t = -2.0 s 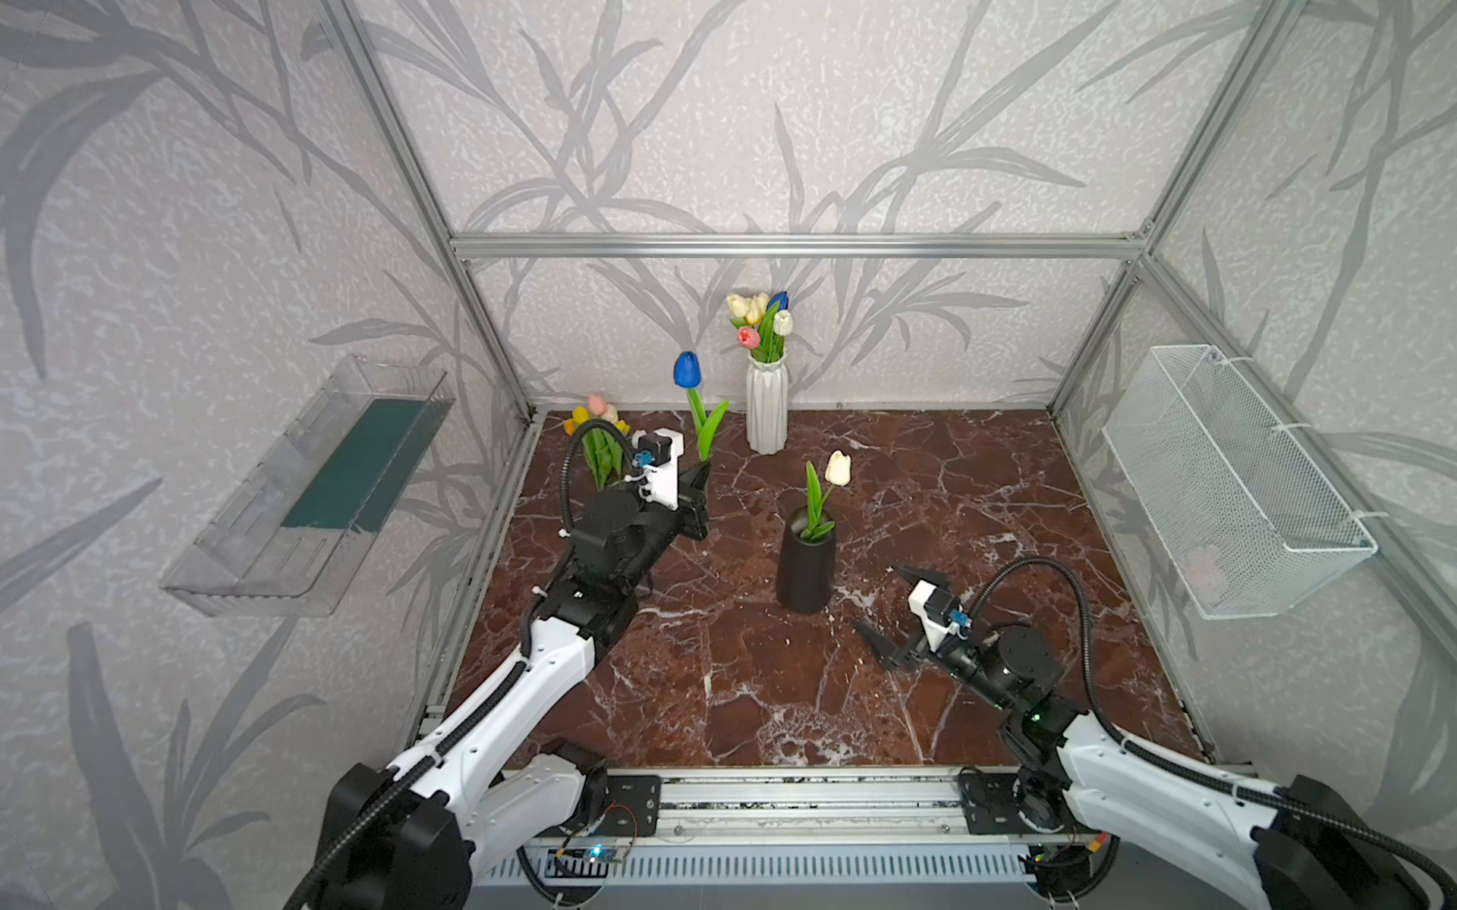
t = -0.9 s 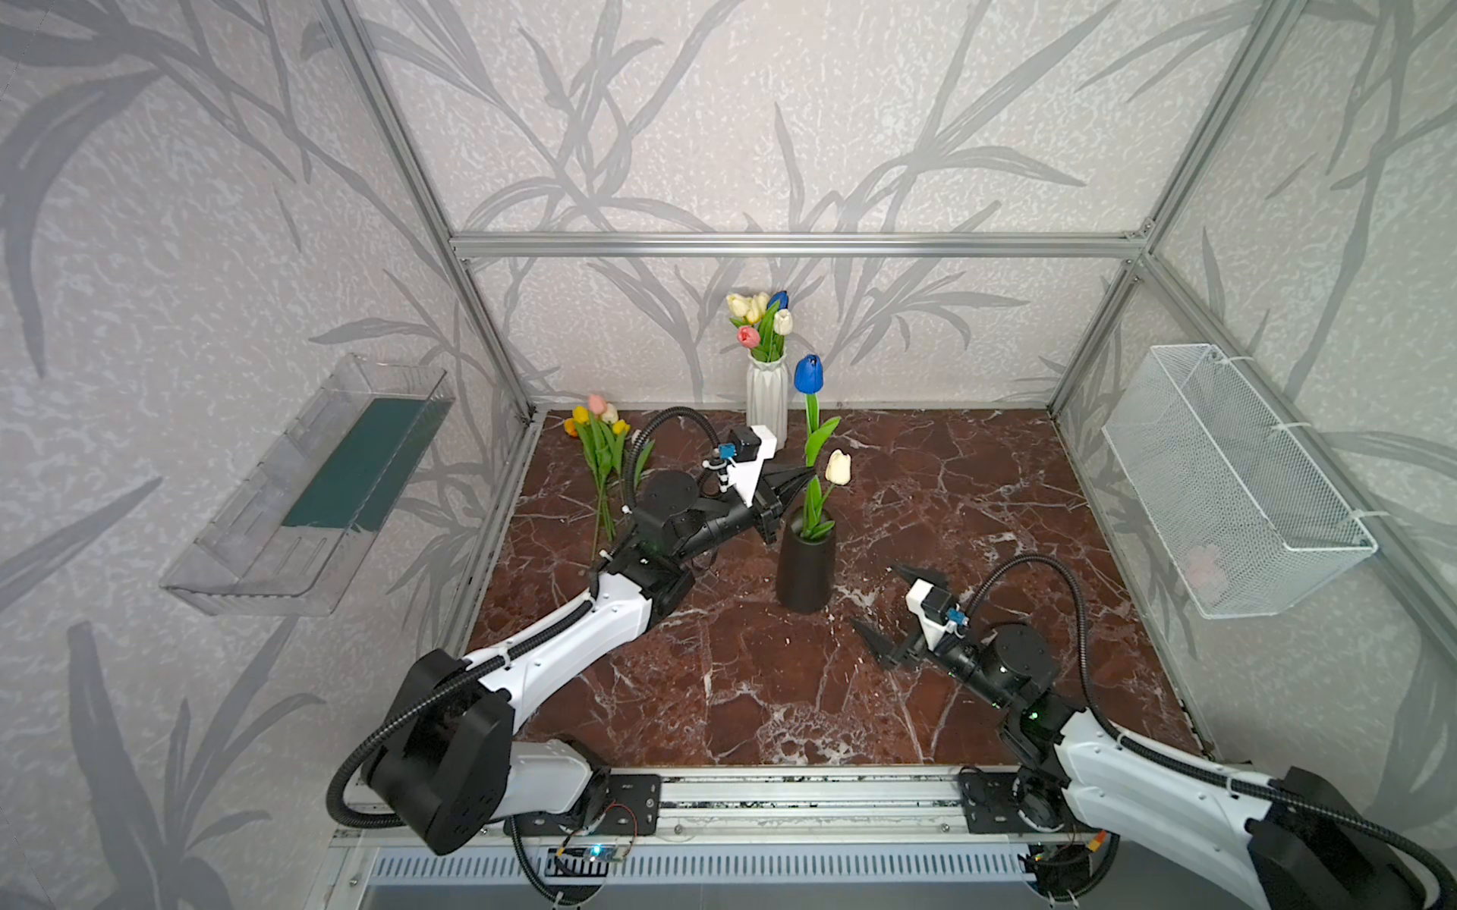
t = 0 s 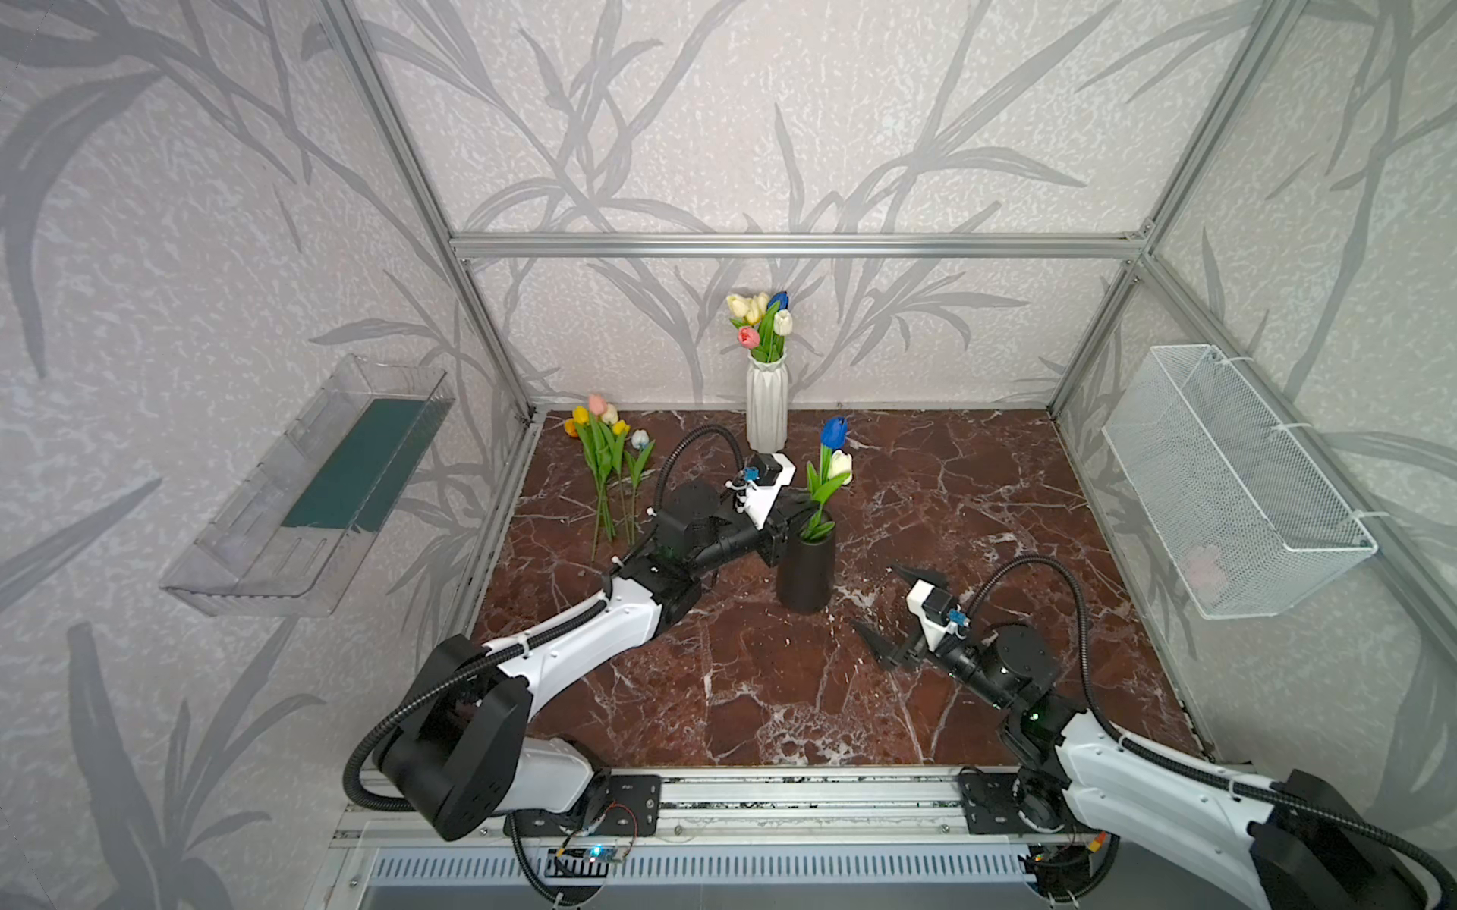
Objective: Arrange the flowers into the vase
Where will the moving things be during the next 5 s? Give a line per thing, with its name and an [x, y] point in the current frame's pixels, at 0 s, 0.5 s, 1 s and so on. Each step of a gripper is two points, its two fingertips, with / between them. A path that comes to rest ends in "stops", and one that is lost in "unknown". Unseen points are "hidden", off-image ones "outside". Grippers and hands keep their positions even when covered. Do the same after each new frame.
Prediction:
blue tulip: [822, 480] [811, 512] stops
yellow tulip: [617, 478] [617, 478] [617, 478] [617, 478] [617, 478] [617, 478] [617, 478] [624, 478] [658, 484] [676, 498] [676, 498]
bunch of pink, yellow and orange tulips: [596, 460] [596, 460] [596, 460] [596, 460] [596, 460] [596, 460] [596, 460] [604, 460] [643, 467] [653, 482] [653, 482]
white tulip: [635, 485] [635, 485] hidden [635, 485] [635, 485] [635, 485] [635, 485] [639, 487] [667, 500] stops
cream tulip: [610, 466] [610, 466] [610, 466] [610, 466] [610, 466] [610, 466] [610, 466] [617, 467] [656, 473] [701, 489] [701, 487]
robot's left gripper: [813, 499]/[820, 508] [791, 491]/[803, 503] [685, 436]/[704, 440] [604, 465]/[624, 462] [595, 500]/[606, 499] [605, 501]/[605, 501] [605, 503]/[608, 503] [614, 504]/[614, 504] [648, 511]/[650, 511] [643, 510]/[661, 508] [669, 505]/[687, 505]

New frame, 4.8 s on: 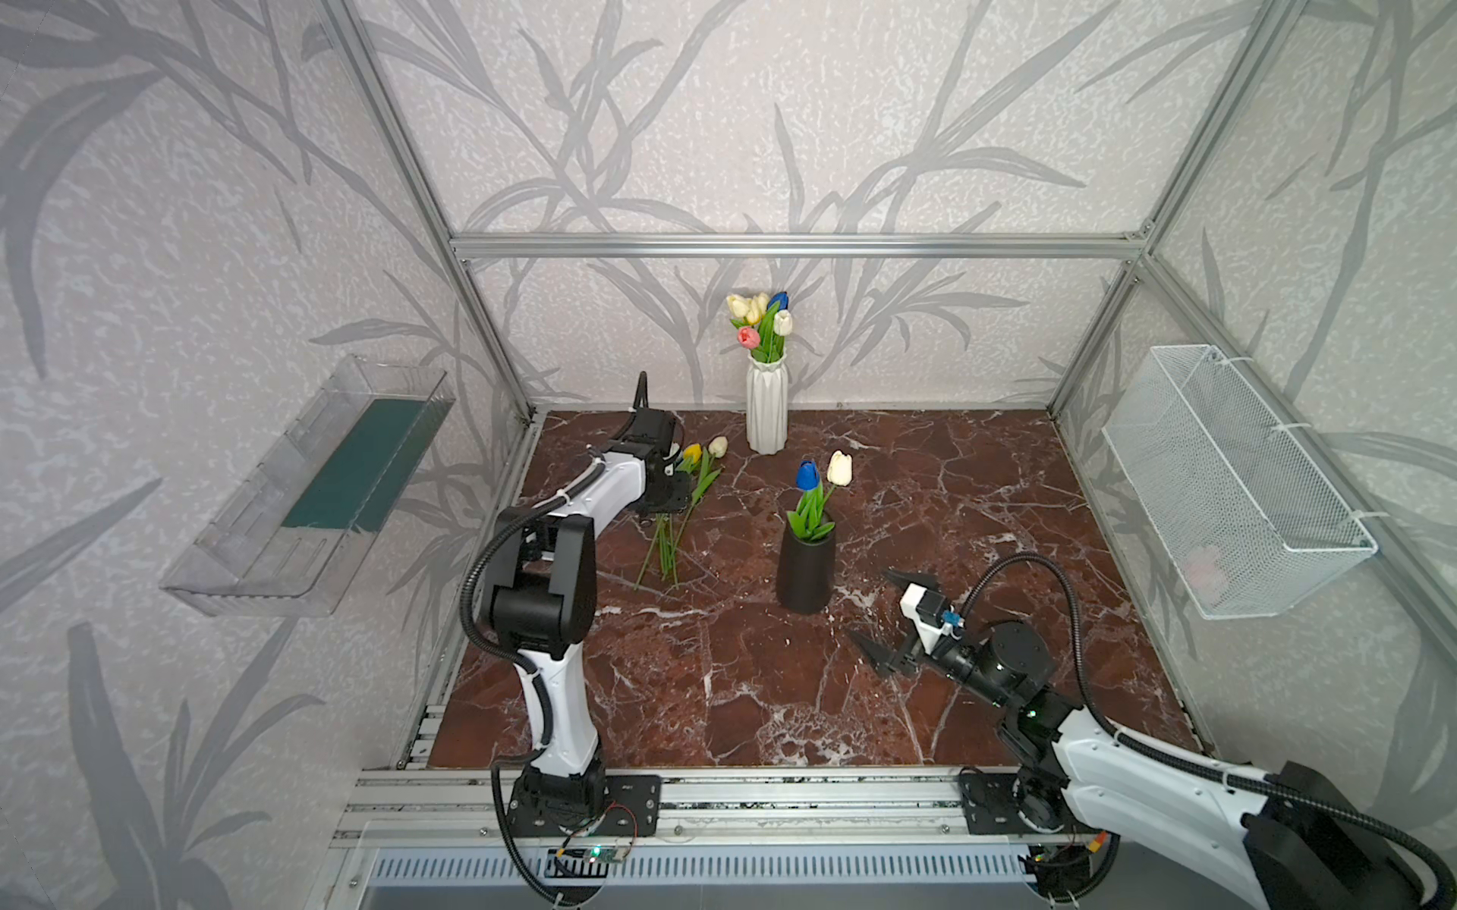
yellow tulip: [676, 498] [676, 498] [678, 498] [678, 497] [674, 473] [699, 418] [732, 401] [791, 412] [818, 434] [824, 446] [826, 505]
robot's left gripper: [663, 503]/[680, 503] [660, 495]/[677, 496] [667, 504]/[675, 504] [672, 507]/[673, 507] [672, 486]/[673, 486] [705, 437]/[705, 437] [741, 423]/[741, 424] [811, 443]/[811, 443] [819, 461]/[819, 461] [819, 472]/[819, 472] [811, 485]/[817, 493]

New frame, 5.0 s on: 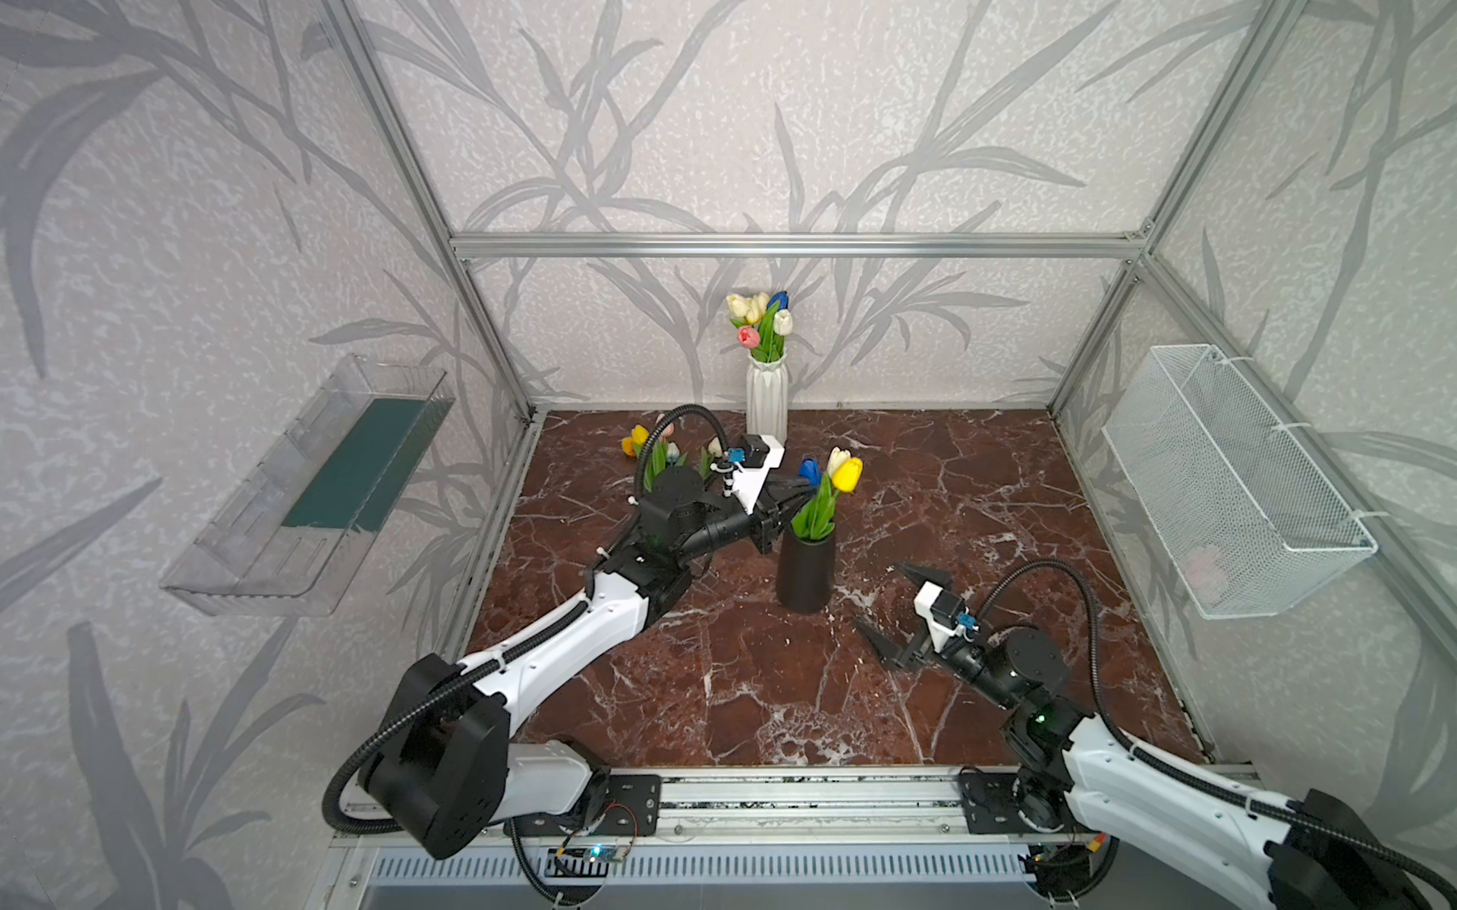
bunch of pink, yellow and orange tulips: [653, 482] [653, 482] [653, 482] [653, 482] [653, 482] [646, 485] [648, 485] [641, 462] [620, 407] [687, 371] [777, 394]
robot's left gripper: [811, 485]/[817, 493] [749, 451]/[766, 460] [664, 485]/[670, 484] [658, 522]/[666, 522] [652, 523]/[662, 522] [638, 528]/[648, 527] [643, 528]/[660, 526] [648, 528]/[649, 528] [635, 494]/[636, 494] [716, 442]/[716, 442] [784, 467]/[784, 468]

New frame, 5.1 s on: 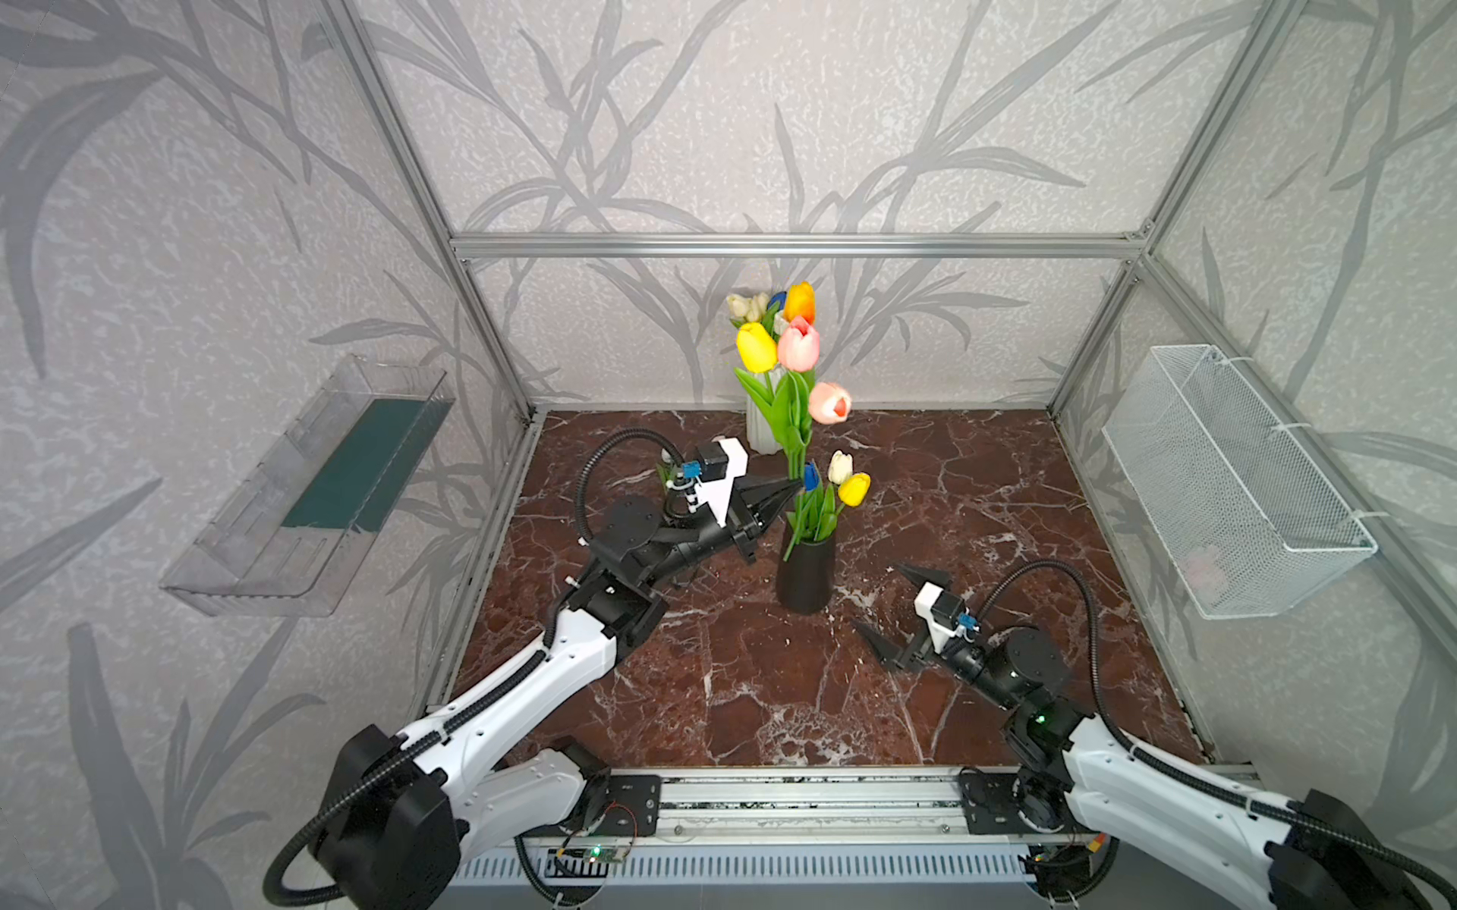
bunch of pink, yellow and orange tulips: [792, 403] [812, 413] [826, 405] [822, 403] [820, 407] [828, 402] [824, 418] [820, 437] [824, 448] [811, 489] [815, 460]
robot's left gripper: [800, 481]/[800, 482] [814, 481]/[815, 482] [820, 468]/[821, 468] [817, 465]/[818, 466] [813, 466]/[813, 466] [814, 457]/[815, 457] [814, 475]/[814, 475] [808, 487]/[809, 488] [814, 503]/[815, 504] [796, 497]/[810, 512] [814, 485]/[814, 485]

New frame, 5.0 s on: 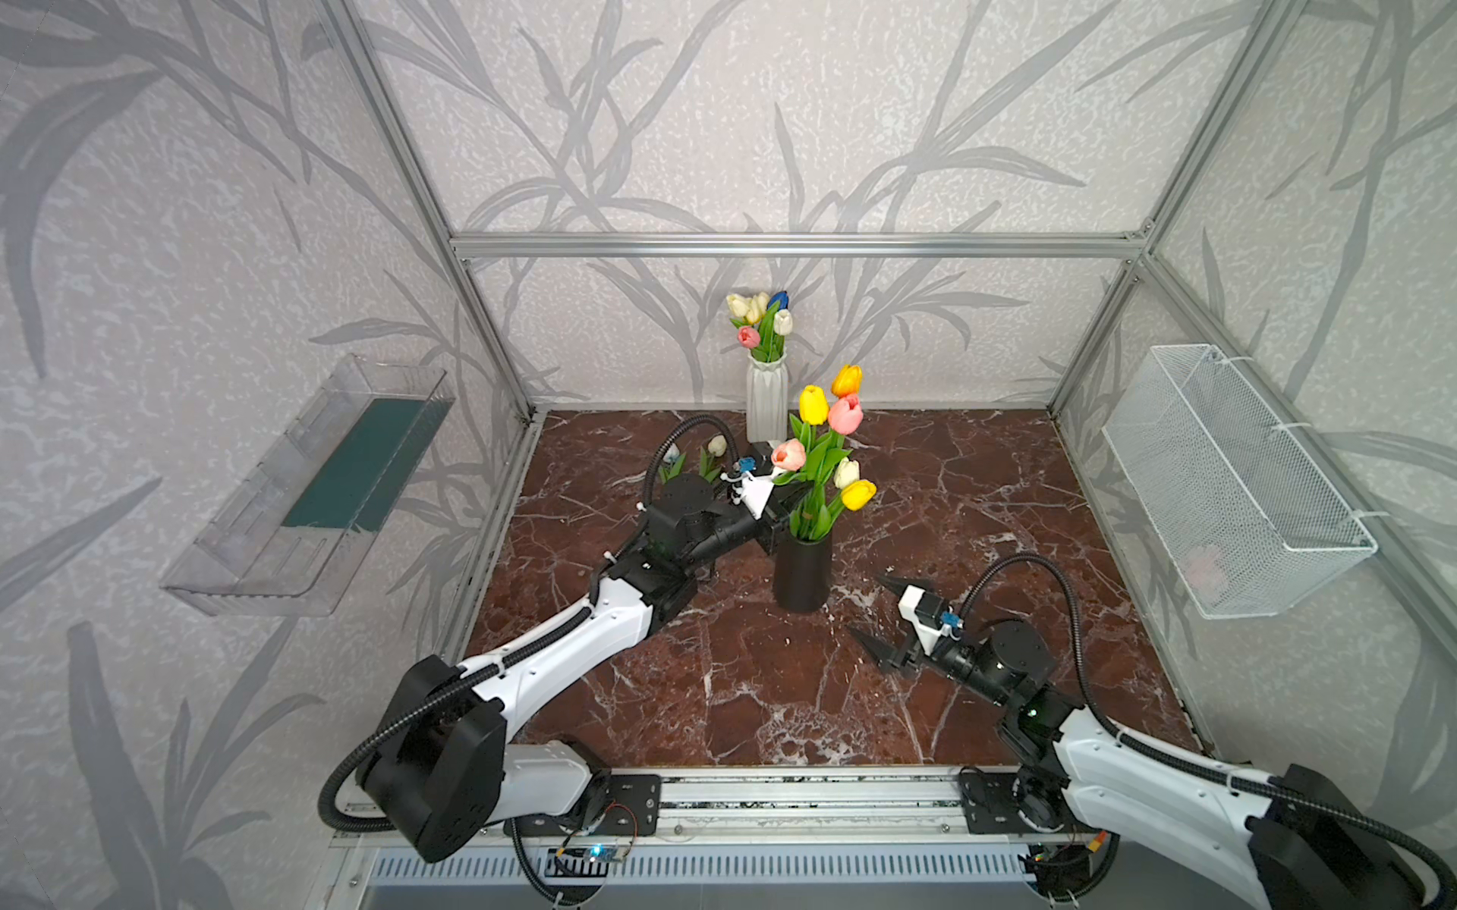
bunch of pink, yellow and orange tulips: [815, 460] [817, 474] [817, 498] [801, 503] stops
white tulip: [669, 500] [669, 500] [669, 500] [669, 500] [669, 500] [669, 500] [669, 500] [662, 496] [638, 462] [690, 449] [795, 465]
robot's left gripper: [814, 485]/[814, 485] [814, 503]/[814, 503] [798, 502]/[814, 522] [729, 480]/[767, 510] [696, 453]/[749, 486] [641, 470]/[672, 467] [663, 513]/[677, 512] [669, 512]/[669, 512] [639, 491]/[639, 491] [705, 475]/[705, 475] [807, 494]/[807, 494]

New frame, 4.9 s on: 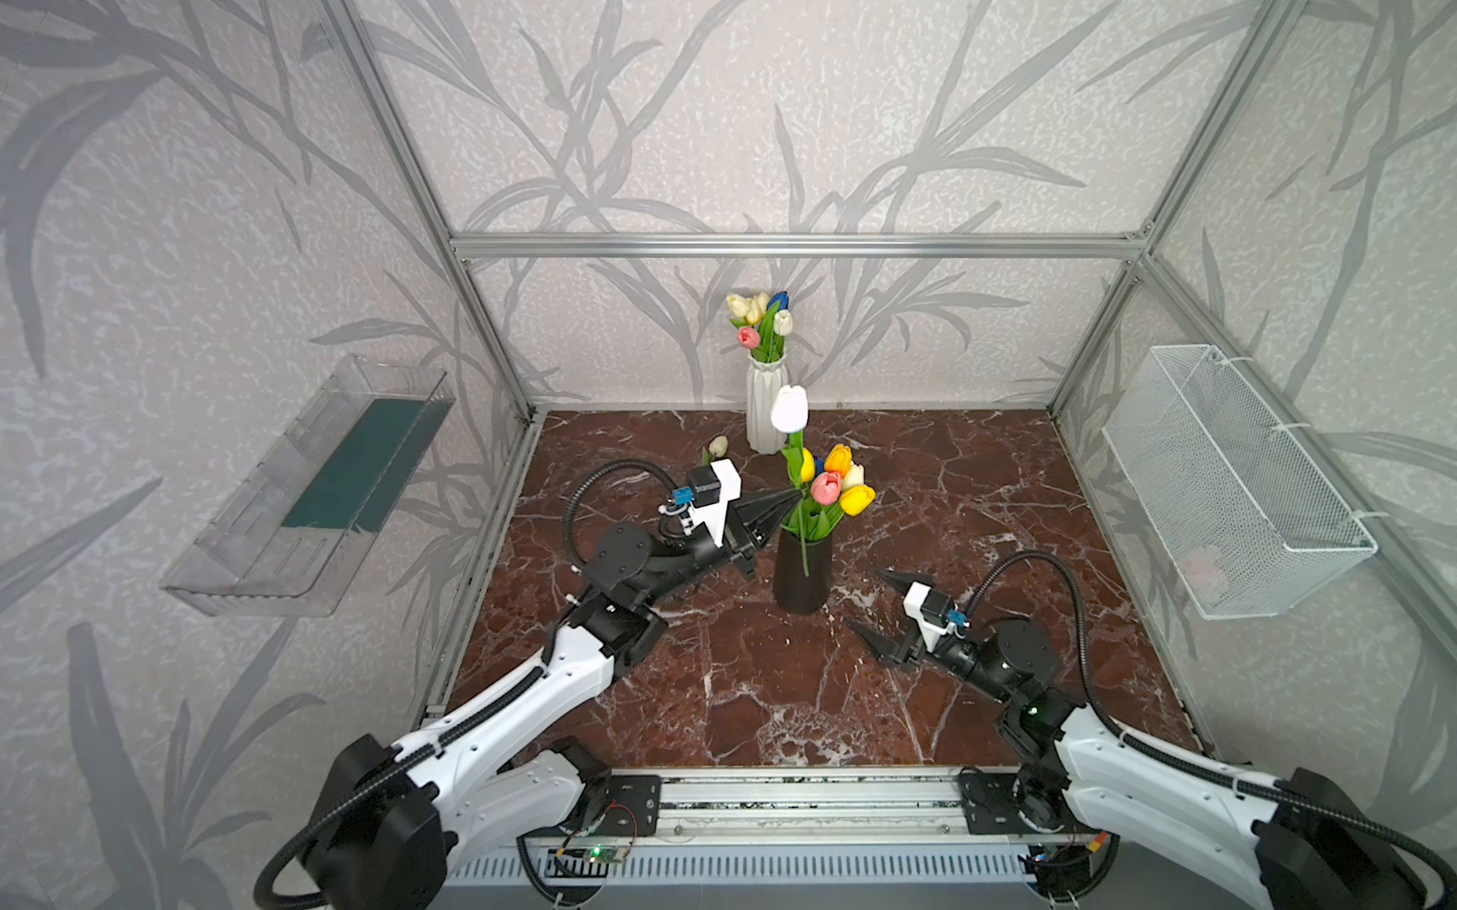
white tulip: [795, 469] [799, 444] [806, 444] [804, 460] [806, 467] [800, 507] [799, 518] stops
cream tulip: [701, 487] [701, 487] [701, 487] [701, 487] [701, 487] [701, 487] [701, 487] [701, 487] [701, 487] [695, 488] [686, 454]
robot's left gripper: [800, 493]/[800, 493] [805, 463]/[805, 463] [808, 464]/[808, 464] [803, 482]/[803, 482] [805, 490]/[805, 490] [794, 479]/[812, 501] [745, 442]/[794, 493] [654, 469]/[686, 469] [675, 510]/[702, 514] [687, 517]/[688, 517] [684, 501]/[684, 501]

